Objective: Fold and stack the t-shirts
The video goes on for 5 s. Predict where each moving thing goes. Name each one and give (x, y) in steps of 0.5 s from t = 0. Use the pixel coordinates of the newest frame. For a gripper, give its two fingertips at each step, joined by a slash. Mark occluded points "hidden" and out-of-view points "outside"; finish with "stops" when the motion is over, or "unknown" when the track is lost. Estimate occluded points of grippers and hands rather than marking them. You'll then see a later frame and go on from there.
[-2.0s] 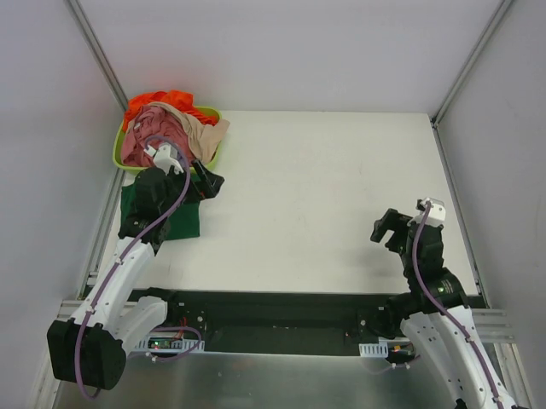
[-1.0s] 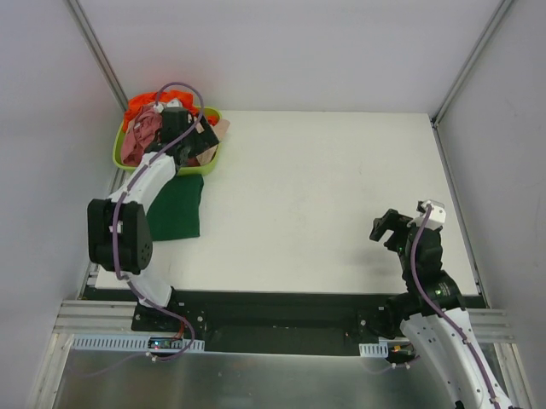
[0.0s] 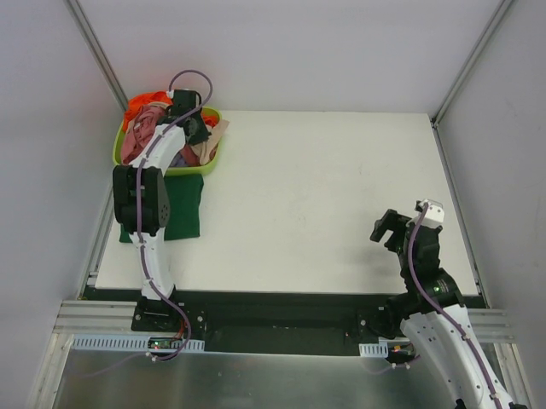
beige t-shirt: (193, 135) (208, 122) (223, 109) (255, 131) (285, 184) (300, 216) (305, 213) (305, 213) (305, 213) (306, 214) (309, 216)
orange t-shirt: (165, 107) (174, 115) (183, 123) (195, 126) (199, 126) stops
pink t-shirt: (155, 137) (160, 146) (166, 154) (168, 158) stops
robot's left gripper: (206, 138)/(207, 138) (202, 74)/(203, 74) (205, 28)/(206, 28) (289, 72)/(289, 72) (310, 105)/(310, 105) (337, 194)/(350, 197) (279, 196)/(305, 208) (244, 234)/(271, 241) (269, 260)/(291, 269) (287, 270)/(308, 276) (291, 271)/(294, 272)
robot's right gripper: (378, 222)/(407, 231) (378, 222)/(407, 231) (378, 221)/(407, 230) (378, 221)/(407, 230) (380, 222)/(409, 231) (378, 223)/(407, 232) (373, 222)/(400, 232) (346, 220)/(372, 225) (331, 208)/(350, 208) (342, 206)/(342, 206) (350, 209)/(350, 210)

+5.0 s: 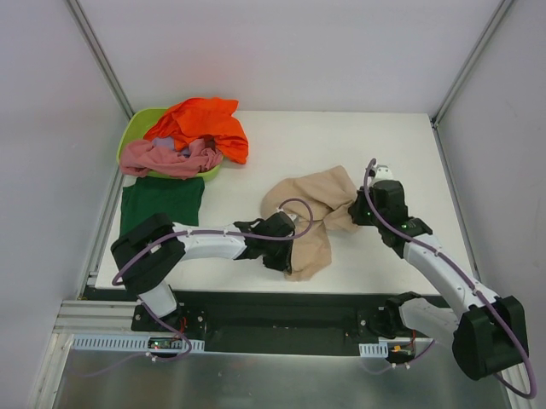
beige t-shirt: (309, 216) (310, 210) (314, 193) (300, 192) (305, 199) (317, 198) stops
robot's left gripper: (290, 271)/(291, 271) (261, 232)/(261, 232) (210, 161)/(211, 161) (171, 135)/(172, 135) (197, 114)/(198, 114) (254, 132)/(255, 132) (253, 131)/(277, 132) (277, 194)/(302, 200) (281, 256)/(307, 257) (288, 248)/(309, 244) (299, 246)/(299, 246)
robot's right gripper: (351, 209)/(351, 209) (373, 205)/(373, 205) (428, 173)/(428, 174) (441, 184)/(441, 184) (412, 193)/(413, 194) (395, 198)/(395, 198) (391, 177)/(417, 189) (399, 213)/(426, 231) (400, 220)/(426, 238) stops

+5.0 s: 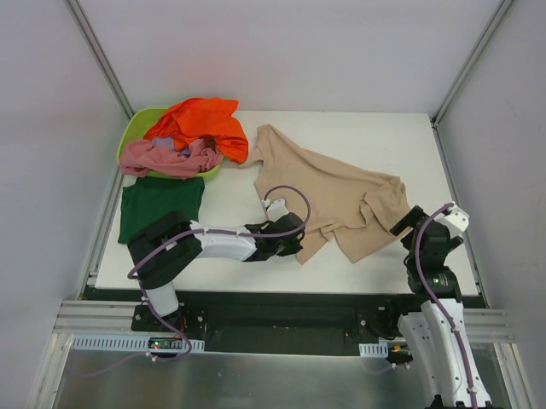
beige t-shirt: (320, 197) (307, 204) (299, 210) (299, 210) (299, 210) (299, 210) (299, 210) (299, 210) (300, 209) (304, 208) (321, 204)
robot's left gripper: (298, 246)/(299, 246) (246, 234)/(246, 233) (244, 235)/(244, 235) (244, 235)/(245, 235) (244, 236)/(244, 236) (243, 237)/(244, 237) (243, 236)/(244, 236) (243, 236)/(244, 236) (242, 235)/(242, 235) (238, 223)/(239, 223) (220, 146)/(221, 146)
robot's right gripper: (404, 221)/(430, 240) (381, 231)/(408, 245) (335, 254)/(362, 252) (335, 248)/(358, 243) (343, 247)/(364, 244) (353, 246)/(370, 244) (353, 254)/(370, 253) (354, 259)/(366, 259) (367, 258)/(368, 258) (375, 246)/(375, 246) (401, 188)/(402, 188)

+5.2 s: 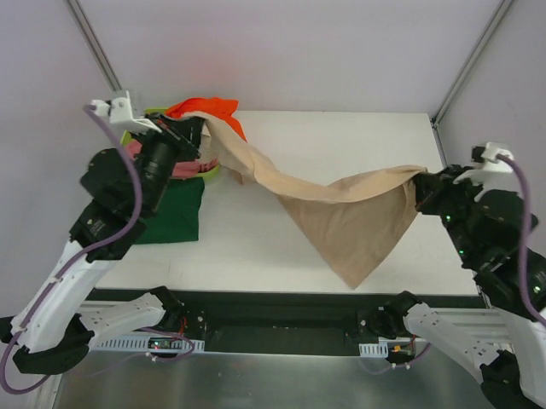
beige t-shirt: (328, 203) (315, 206) (303, 220) (294, 231) (296, 228) (297, 228) (303, 229) (314, 231) stops
robot's left gripper: (201, 114)/(201, 114) (126, 84)/(127, 85) (167, 55)/(168, 55) (255, 122)/(257, 122) (248, 123)/(275, 125) (246, 186)/(272, 185) (254, 212)/(279, 208) (259, 202)/(286, 200) (255, 164)/(272, 162) (259, 159)/(268, 157) (261, 163)/(264, 163)
robot's right gripper: (417, 172)/(418, 172) (473, 179)/(473, 179) (455, 145)/(456, 145) (390, 171)/(391, 171) (375, 165)/(403, 169) (343, 216)/(370, 221) (357, 217)/(382, 227) (367, 209)/(390, 222) (361, 226)/(384, 238) (361, 231)/(384, 244) (363, 231)/(386, 244)

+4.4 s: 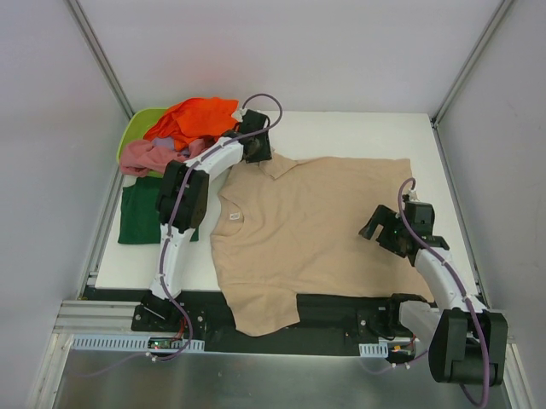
beige t-shirt: (314, 231) (314, 231) (314, 230) (314, 230) (314, 229) (314, 229) (316, 226) (329, 206) (329, 197) stops
robot's left gripper: (260, 160)/(269, 158) (259, 164)/(264, 164) (266, 159)/(267, 159) (275, 129)/(285, 116) (276, 130)/(293, 115) (261, 176)/(285, 171) (265, 187)/(288, 182) (278, 165)/(299, 157) (281, 154)/(299, 145) (276, 175)/(301, 174) (253, 276)/(276, 280)
robot's right gripper: (361, 232)/(384, 244) (362, 231)/(386, 244) (363, 232)/(386, 244) (362, 233)/(386, 245) (363, 233)/(386, 245) (368, 217)/(393, 229) (372, 211)/(397, 222) (385, 190)/(410, 199) (394, 177)/(420, 184) (404, 185)/(432, 199) (396, 220)/(421, 238)

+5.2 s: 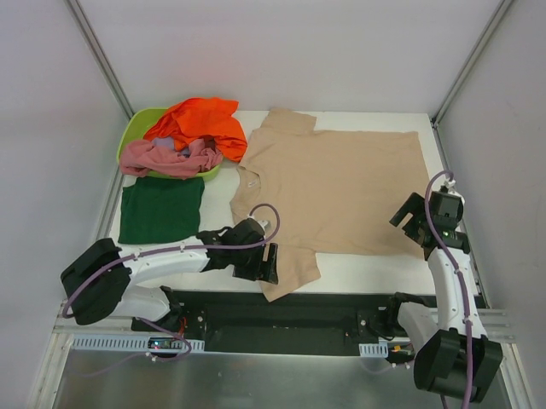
beige t-shirt: (328, 196) (328, 196) (328, 196) (328, 196) (328, 196) (328, 196) (328, 196) (330, 192) (331, 186) (333, 176) (333, 174)
robot's left gripper: (257, 279)/(277, 281) (270, 287)/(281, 289) (275, 284)/(275, 284) (276, 275)/(277, 275) (277, 281)/(277, 282) (274, 284)/(275, 284) (276, 282)/(276, 282) (281, 252)/(281, 252) (273, 217)/(273, 217) (268, 189)/(268, 189) (265, 181)/(266, 181)
robot's right gripper: (396, 219)/(421, 237) (396, 220)/(421, 238) (397, 220)/(422, 238) (428, 236)/(445, 262) (432, 247)/(443, 270) (440, 251)/(444, 259) (440, 252)/(440, 252) (440, 233)/(440, 233) (443, 215)/(443, 215) (442, 197)/(442, 197) (438, 188)/(438, 188)

